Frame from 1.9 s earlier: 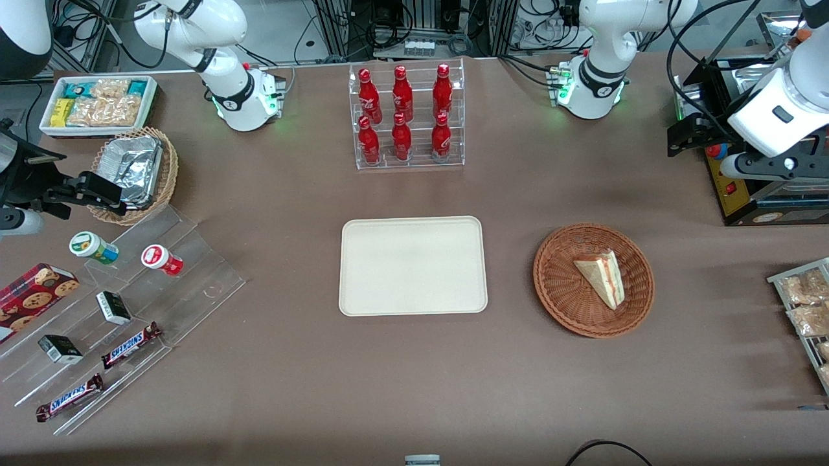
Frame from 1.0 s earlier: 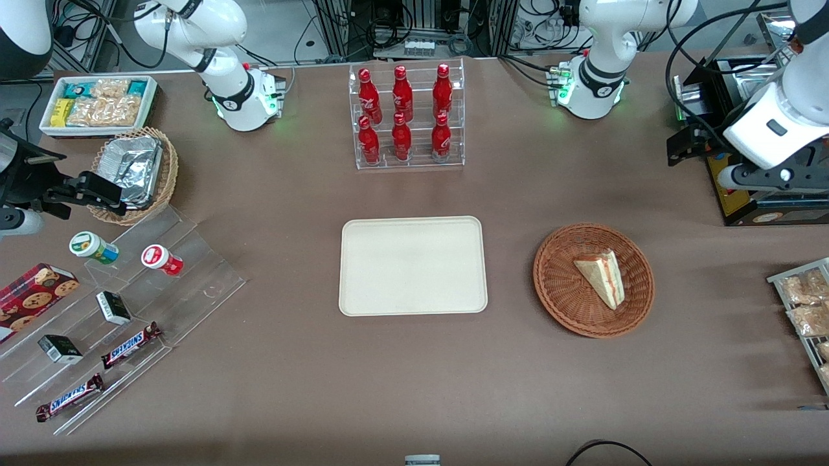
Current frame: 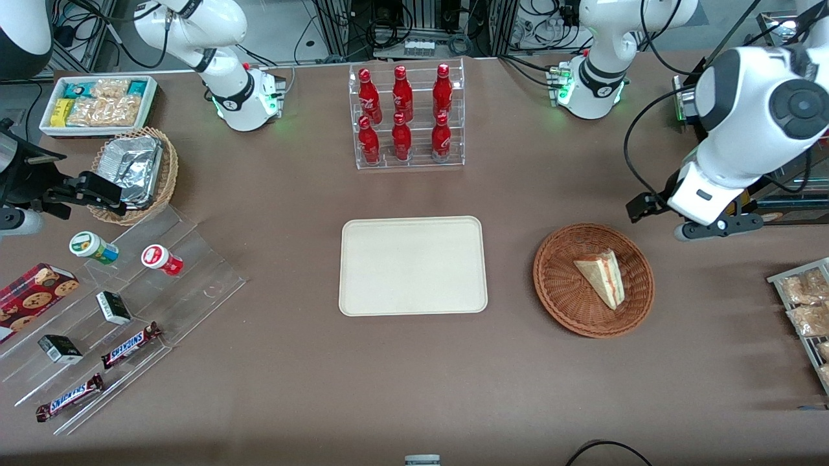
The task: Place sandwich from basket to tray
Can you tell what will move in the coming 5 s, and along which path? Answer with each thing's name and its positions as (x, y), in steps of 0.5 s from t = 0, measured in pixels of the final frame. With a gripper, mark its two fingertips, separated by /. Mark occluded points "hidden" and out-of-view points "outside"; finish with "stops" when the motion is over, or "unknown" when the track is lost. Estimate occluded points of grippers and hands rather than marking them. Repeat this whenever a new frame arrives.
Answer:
triangular sandwich: (601, 277) (601, 277) (601, 277) (601, 277) (602, 276) (610, 273) (629, 259) (604, 248) (550, 241) (504, 244) (472, 256)
gripper: (635, 218)/(678, 212) (615, 238)/(650, 222) (601, 254)/(633, 237) (592, 272)/(621, 256) (599, 267)/(611, 261) (610, 260)/(615, 258) (631, 243)/(636, 241) (609, 224)/(615, 223) (548, 209)/(554, 209) (504, 218)/(510, 219) (474, 232)/(480, 232)

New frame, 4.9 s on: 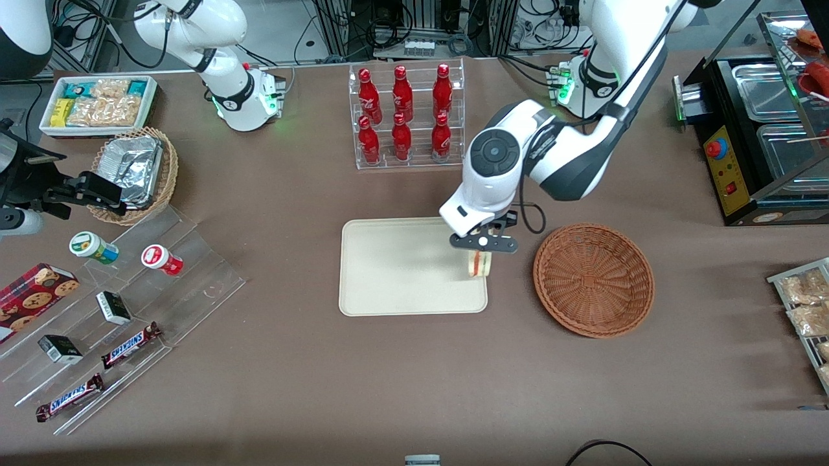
triangular sandwich: (478, 254) (457, 261) (442, 267) (438, 271) stops
gripper: (480, 229)/(485, 229) (457, 240)/(463, 241) (444, 248)/(449, 248) (440, 253)/(445, 253) (433, 256)/(439, 257) (422, 255)/(450, 256) (419, 254)/(455, 255) (427, 242)/(466, 241) (439, 240)/(481, 236) (469, 224)/(515, 214) (506, 215)/(555, 203)

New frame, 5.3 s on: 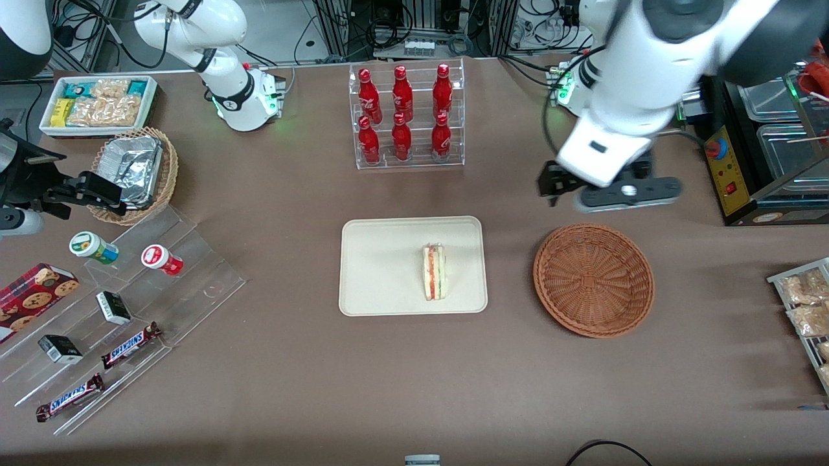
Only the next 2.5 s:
gripper: (551, 203)/(604, 196) (622, 197)/(678, 196) (676, 176)/(733, 176) (677, 166)/(734, 165) (653, 164)/(710, 166) (662, 166)/(718, 166)

